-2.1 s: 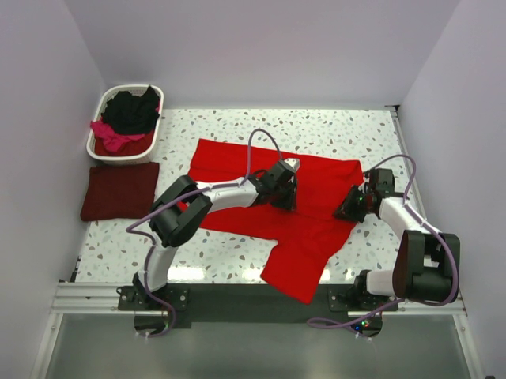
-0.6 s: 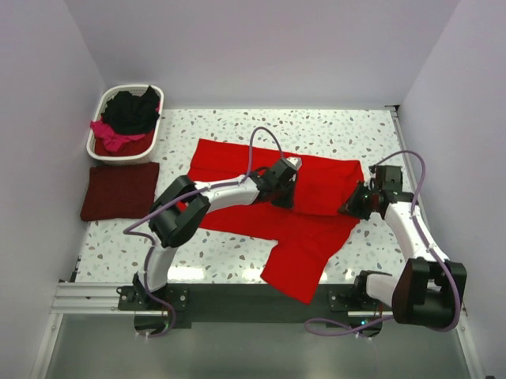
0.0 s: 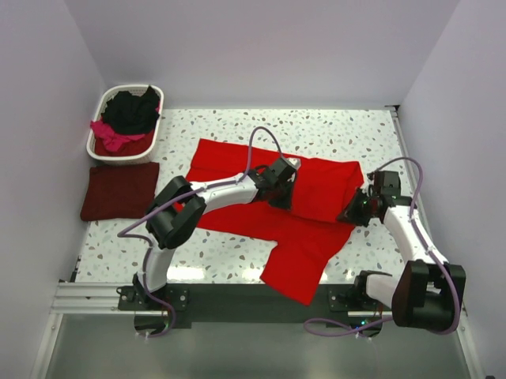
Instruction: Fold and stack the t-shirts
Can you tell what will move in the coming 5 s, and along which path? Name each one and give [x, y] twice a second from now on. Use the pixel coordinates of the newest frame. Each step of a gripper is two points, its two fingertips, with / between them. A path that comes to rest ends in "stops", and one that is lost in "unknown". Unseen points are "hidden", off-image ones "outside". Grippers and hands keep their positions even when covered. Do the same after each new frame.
bright red t-shirt: [274, 208] [274, 208] [274, 208] [283, 197] [289, 188] [289, 188] [289, 188] [289, 188] [287, 190] [284, 193] [284, 193]
robot's left gripper: [291, 208]/[292, 208] [262, 176]/[276, 175] [221, 143]/[231, 140] [215, 143]/[224, 139] [206, 139]/[221, 131] [189, 167]/[211, 160] [182, 225]/[199, 221] [187, 220]/[198, 216] [192, 214]/[192, 214] [185, 222]/[185, 222] [184, 223]/[184, 223]
robot's right gripper: [337, 218]/[337, 218] [338, 190]/[344, 195] [338, 172]/[340, 175] [347, 150]/[350, 154] [346, 141]/[357, 151] [344, 162]/[361, 174] [327, 204]/[346, 212] [325, 211]/[344, 218] [330, 212]/[348, 219] [343, 216]/[356, 224] [350, 217]/[358, 224]

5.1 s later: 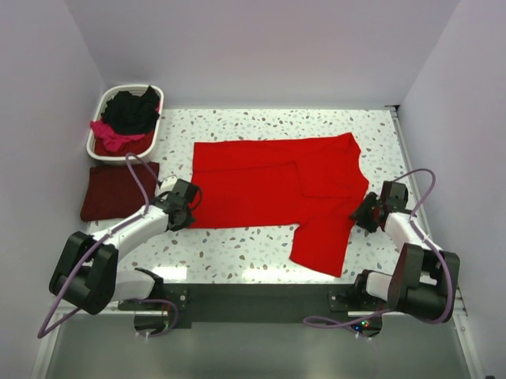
bright red t-shirt: [284, 193] [283, 197] [283, 189] [284, 179] [284, 175] stops
robot's left gripper: [184, 223]/[184, 223] [181, 221]/[181, 221] [178, 200]/[178, 200] [187, 181]/[187, 181] [186, 180]/[186, 180] [189, 176]/[189, 176] [191, 174]/[191, 174] [190, 173]/[190, 173] [190, 173]/[190, 173] [186, 173]/[192, 170] [177, 162]/[198, 155]
robot's right gripper: [350, 216]/[356, 222] [353, 224]/[353, 224] [356, 202]/[356, 202] [355, 184]/[355, 184] [356, 176]/[356, 176] [357, 171]/[357, 171] [356, 174]/[356, 174] [355, 173]/[355, 173] [355, 169]/[355, 169] [355, 163]/[363, 169] [329, 178]/[346, 184]

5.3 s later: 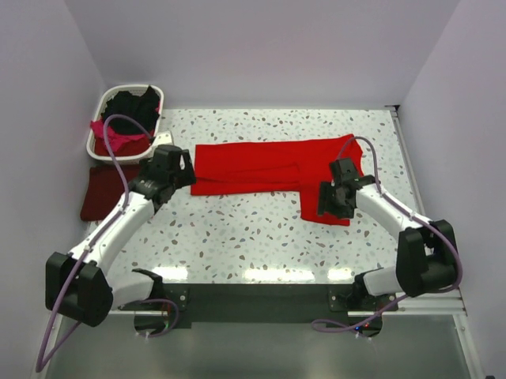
robot's left gripper: [162, 180]/[188, 174] [158, 186]/[183, 180] [158, 187]/[184, 180] [159, 188]/[184, 182] [163, 190]/[189, 185] [173, 199]/[196, 191] [187, 205]/[204, 193] [190, 200]/[203, 190] [189, 200]/[200, 191] [193, 193]/[195, 191] [184, 206]/[184, 206]
robot's right gripper: [319, 214]/[336, 217] [319, 217]/[329, 219] [324, 199]/[324, 199] [325, 142]/[325, 142] [327, 135]/[339, 138] [360, 168]/[373, 178] [365, 181]/[372, 198] [363, 179]/[368, 195] [363, 184]/[366, 194] [364, 193]/[364, 193] [371, 203]/[371, 203]

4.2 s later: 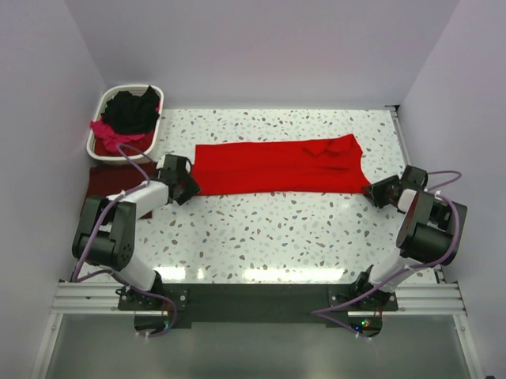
bright red t-shirt: [281, 167] [283, 169] [277, 191] [275, 197] stops
robot's left gripper: [190, 198]/[198, 191] [193, 192]/[193, 192] [178, 224]/[178, 224] [167, 226]/[181, 215] [243, 171]/[260, 174] [299, 167]/[305, 176] [311, 179]/[313, 188] [315, 180]/[316, 186] [317, 180]/[317, 180] [322, 165]/[322, 165] [319, 166]/[319, 166]
robot's right gripper: [363, 188]/[365, 193] [367, 195]/[367, 195] [369, 215]/[369, 215] [371, 201]/[380, 212] [344, 183]/[355, 189] [340, 184]/[351, 191] [339, 186]/[350, 193] [338, 188]/[349, 195] [338, 187]/[348, 194] [335, 179]/[344, 186] [332, 176]/[338, 181]

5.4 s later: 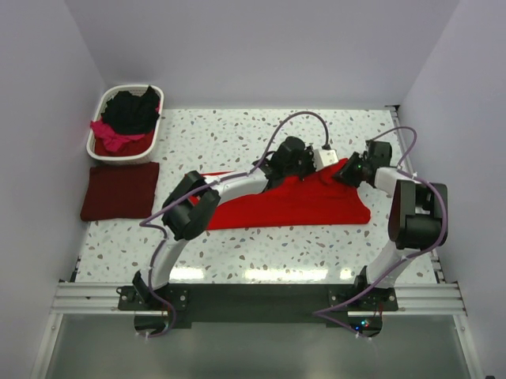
robot's left gripper: [318, 164]/[318, 164] [316, 162]/[316, 162] [308, 157]/[308, 157] [308, 161]/[308, 161] [303, 161]/[303, 161] [300, 161]/[300, 161] [302, 165]/[302, 165] [301, 172]/[301, 172] [301, 190]/[301, 190] [297, 198]/[302, 203] [258, 171]/[273, 176]
robot's right gripper: [333, 176]/[334, 177] [337, 164]/[337, 164] [336, 152]/[336, 152] [333, 151]/[333, 151] [331, 144]/[331, 144] [328, 142]/[328, 142] [333, 150]/[333, 150] [337, 164]/[337, 164] [337, 180]/[338, 180] [334, 184]/[347, 186] [327, 186]/[343, 194]

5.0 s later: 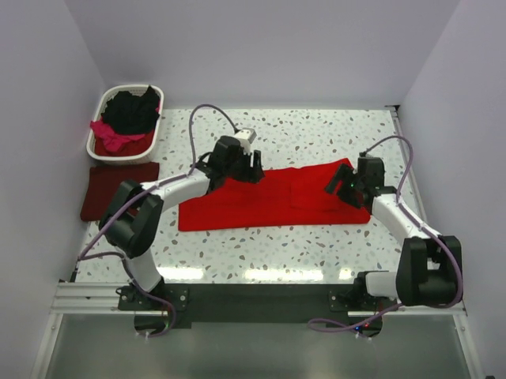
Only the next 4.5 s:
bright red t-shirt: [275, 197] [271, 195] [265, 201] [270, 202] [273, 193] [276, 184] [277, 182] stops
robot's left gripper: [250, 172]/[265, 175] [228, 186]/[238, 185] [224, 227]/[234, 223] [217, 213]/[230, 209] [198, 191]/[216, 190] [204, 198]/[221, 199] [209, 202]/[225, 204] [215, 213]/[230, 214] [216, 222]/[230, 222] [216, 231]/[230, 230]
robot's right gripper: [325, 189]/[342, 198] [322, 192]/[331, 199] [300, 148]/[308, 154] [292, 146]/[301, 150] [289, 162]/[294, 164] [298, 144]/[304, 148] [312, 160]/[314, 163] [315, 152]/[319, 155] [305, 162]/[308, 165] [299, 169]/[308, 173]

